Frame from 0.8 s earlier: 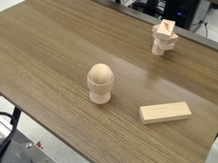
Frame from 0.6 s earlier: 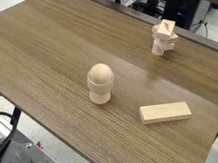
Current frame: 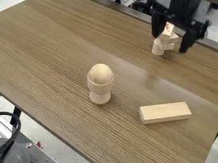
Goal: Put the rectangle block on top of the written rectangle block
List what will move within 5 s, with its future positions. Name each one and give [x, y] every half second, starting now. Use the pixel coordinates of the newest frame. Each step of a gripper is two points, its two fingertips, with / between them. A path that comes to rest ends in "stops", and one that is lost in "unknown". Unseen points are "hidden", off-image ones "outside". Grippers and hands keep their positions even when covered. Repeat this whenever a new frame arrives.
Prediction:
plain wooden rectangular block: [166, 113] [166, 113] [166, 113] [166, 113] [168, 112] [178, 86] [185, 46] [178, 21] [169, 5] [168, 12] [168, 17]
black robot gripper: [156, 37]/[182, 52] [154, 61]/[176, 79] [155, 80]/[175, 101] [156, 100]/[173, 122] [160, 106]/[172, 123] [171, 82]/[181, 97] [178, 42]/[189, 56] [172, 17]/[181, 29] [165, 0]/[173, 10] [163, 7]/[171, 17] [163, 11]/[171, 22]

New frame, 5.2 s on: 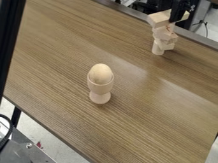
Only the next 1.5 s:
plain wooden rectangular block: [169, 17] [169, 17] [169, 17] [166, 23]
black robot gripper: [163, 12]/[171, 22] [164, 12]/[172, 23] [164, 12]/[172, 23] [158, 17]/[172, 27]

